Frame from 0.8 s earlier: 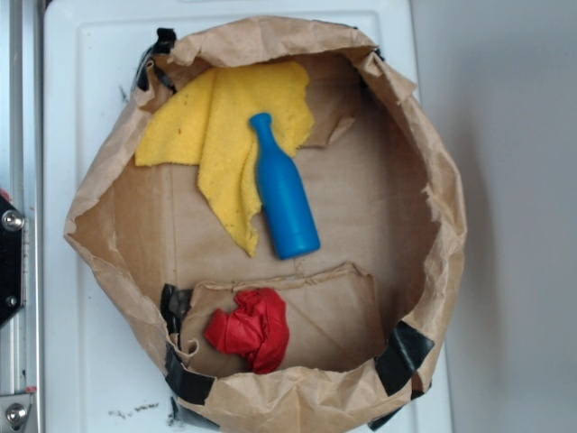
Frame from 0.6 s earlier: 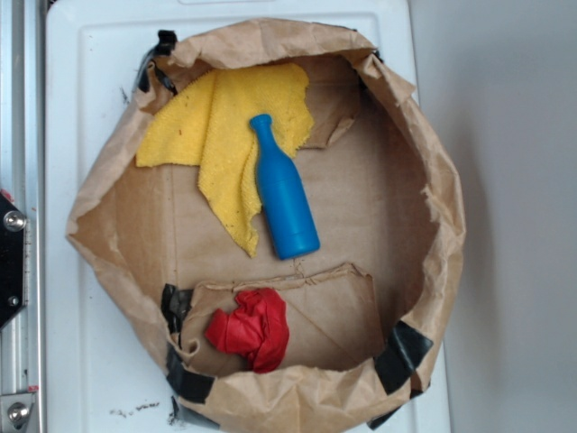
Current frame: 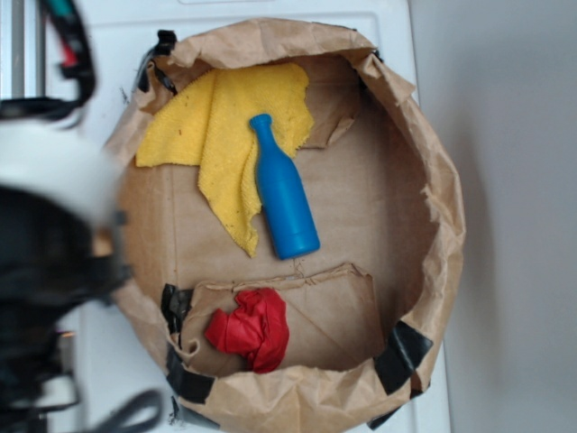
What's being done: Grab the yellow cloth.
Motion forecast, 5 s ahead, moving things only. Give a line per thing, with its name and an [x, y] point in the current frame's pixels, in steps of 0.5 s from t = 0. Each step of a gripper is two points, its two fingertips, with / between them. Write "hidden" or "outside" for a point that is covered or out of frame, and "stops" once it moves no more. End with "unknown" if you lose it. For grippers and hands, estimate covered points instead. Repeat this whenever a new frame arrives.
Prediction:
black robot gripper: [41, 239]/[41, 302] [248, 171]/[248, 235] outside outside outside outside outside [27, 230]/[27, 293] [147, 200]/[147, 260] [211, 166]/[208, 223] [218, 134]/[210, 189]

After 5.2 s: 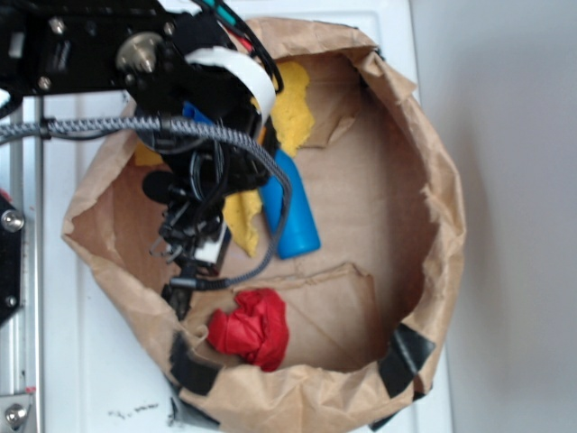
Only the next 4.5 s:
yellow cloth: [227, 137] [227, 137] [227, 137] [229, 137] [232, 138] [236, 140] [240, 142] [234, 144] [229, 147] [222, 158]
blue plastic bottle: [284, 192] [284, 192] [284, 192] [286, 191] [290, 192] [298, 195] [306, 198] [320, 192] [334, 185] [325, 199]
black robot gripper: [221, 122]/[210, 176] [222, 111]/[213, 165] [223, 108]/[214, 162] [230, 97]/[223, 145] [235, 95]/[230, 135] [237, 106]/[234, 133] [238, 117]/[238, 132] [232, 113]/[231, 126] [225, 108]/[224, 121] [212, 114]/[210, 126]

